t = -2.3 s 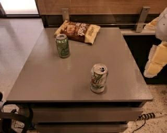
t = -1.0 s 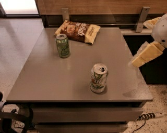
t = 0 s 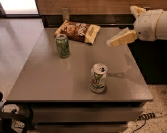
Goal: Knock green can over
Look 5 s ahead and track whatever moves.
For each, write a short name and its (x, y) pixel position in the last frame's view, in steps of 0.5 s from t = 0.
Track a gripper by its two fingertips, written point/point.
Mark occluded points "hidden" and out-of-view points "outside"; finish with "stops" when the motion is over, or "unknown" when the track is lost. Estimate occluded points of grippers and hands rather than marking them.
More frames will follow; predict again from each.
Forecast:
robot gripper: (108, 44)/(131, 8) (98, 38)/(119, 3) (96, 36)/(116, 2) (90, 39)/(108, 8) (83, 44)/(100, 18) (75, 48)/(92, 24) (69, 51)/(85, 28) (64, 54)/(79, 31) (60, 56)/(75, 34) (58, 56)/(70, 37) (57, 50)/(63, 40)

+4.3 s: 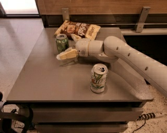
green can: (63, 46) (62, 46) (61, 47) (61, 46) (63, 44) (65, 42) (67, 39) (69, 38) (71, 40) (72, 42) (72, 47)
robot gripper: (58, 57)/(72, 35) (57, 52)/(66, 39) (56, 50)/(63, 41) (56, 49)/(62, 40) (57, 48)/(64, 38) (59, 46)/(65, 36) (61, 44)/(67, 34) (64, 44)/(68, 34) (66, 46)/(70, 37) (67, 49)/(71, 39) (68, 53)/(71, 44)

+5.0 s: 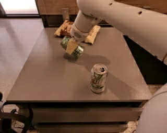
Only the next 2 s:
green can: (72, 47) (72, 50) (72, 52) stops
robot gripper: (68, 53)/(71, 44) (68, 56)/(71, 47) (68, 58)/(71, 48) stops

